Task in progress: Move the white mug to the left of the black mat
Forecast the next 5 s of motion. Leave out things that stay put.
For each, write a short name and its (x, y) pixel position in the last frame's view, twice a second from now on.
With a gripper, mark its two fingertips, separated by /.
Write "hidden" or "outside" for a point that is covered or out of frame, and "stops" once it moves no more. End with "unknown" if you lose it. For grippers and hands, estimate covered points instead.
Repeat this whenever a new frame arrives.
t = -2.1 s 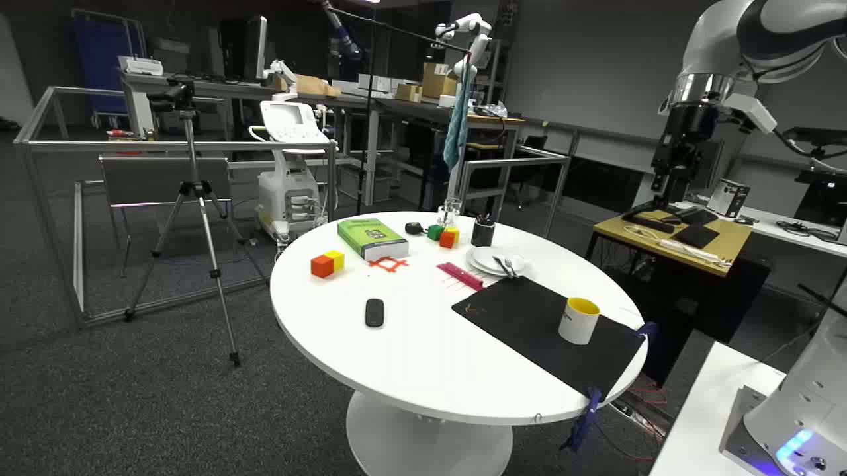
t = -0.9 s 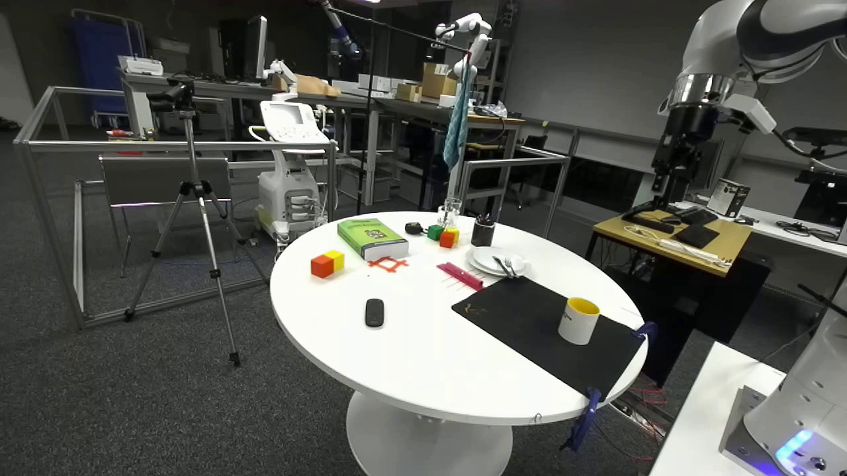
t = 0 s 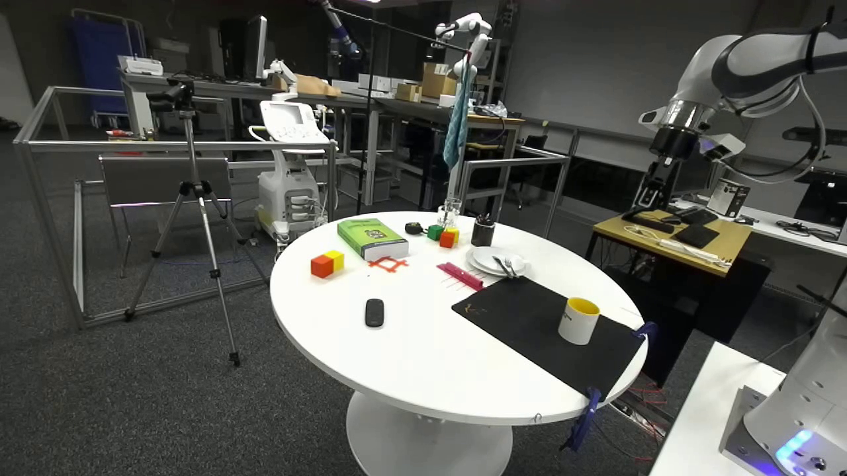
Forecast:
gripper: (637, 206)/(642, 207) (631, 217)/(650, 222) (629, 226)/(658, 234) (629, 226)/(659, 234) (631, 230)/(669, 241) (632, 239)/(672, 248) (619, 248)/(655, 259) (620, 251)/(656, 261) (613, 253)/(648, 264) (608, 266)/(642, 278) (608, 278)/(644, 289)

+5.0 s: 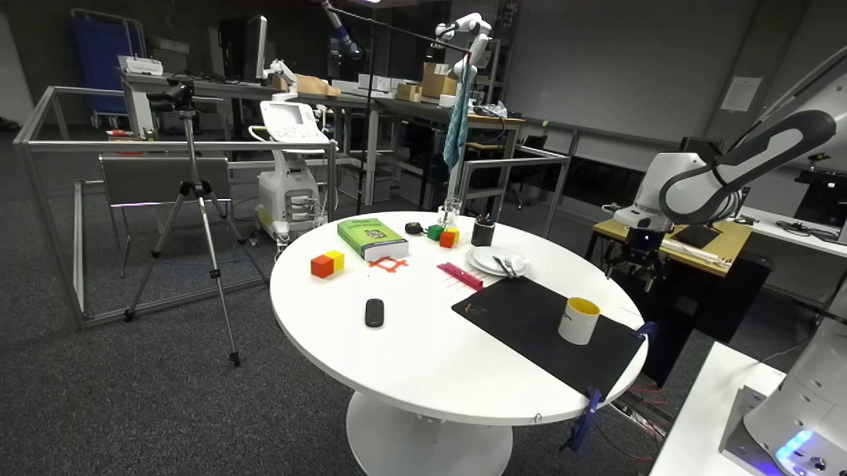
white mug with yellow interior: (578, 321) (578, 321) (578, 321) (578, 321) (578, 321) (578, 321) (578, 320) (577, 318) (577, 316) (579, 305) (581, 295)
gripper: (608, 278)/(644, 289) (608, 279)/(644, 289) (605, 290)/(641, 300) (587, 294)/(620, 306) (575, 300)/(605, 312) (578, 311)/(590, 316) (582, 314)/(585, 315) (579, 311)/(581, 312) (577, 305)/(580, 307) (581, 303)/(584, 304) (583, 289)/(586, 290)

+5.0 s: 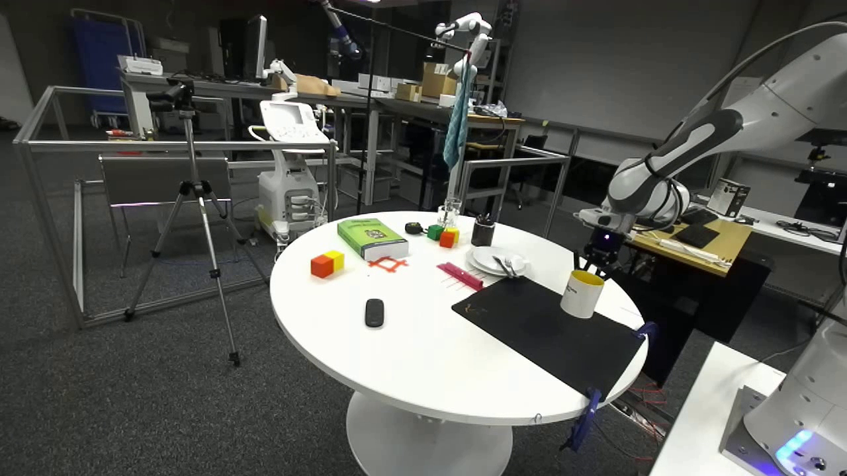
white mug with yellow interior: (581, 295) (562, 291) (541, 289) (520, 292) (510, 295) (508, 298) (505, 302) (483, 304) (465, 302) (455, 302) (451, 305)
gripper: (583, 289)/(586, 290) (569, 284)/(571, 285) (551, 285)/(553, 287) (535, 292)/(537, 294) (524, 294)/(526, 296) (523, 294)/(525, 296) (522, 304)/(524, 305) (499, 308)/(500, 310) (478, 310)/(477, 312) (470, 310)/(468, 311) (466, 314)/(464, 315)

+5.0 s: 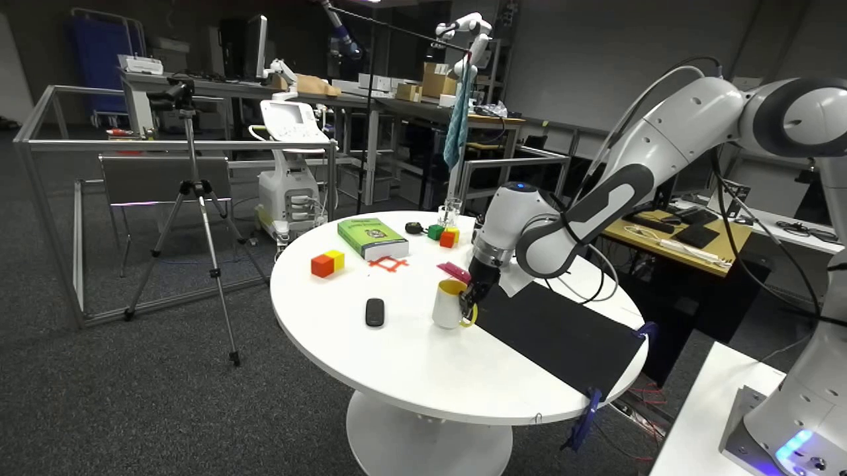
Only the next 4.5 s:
gripper: (466, 314)/(464, 315) (462, 321)/(460, 322) (463, 312)/(451, 320) (480, 287)/(460, 299) (494, 263)/(473, 273) (511, 248)/(491, 255) (540, 252)/(522, 257) (565, 250)/(548, 253) (581, 249)/(568, 250) (583, 248)/(569, 248)

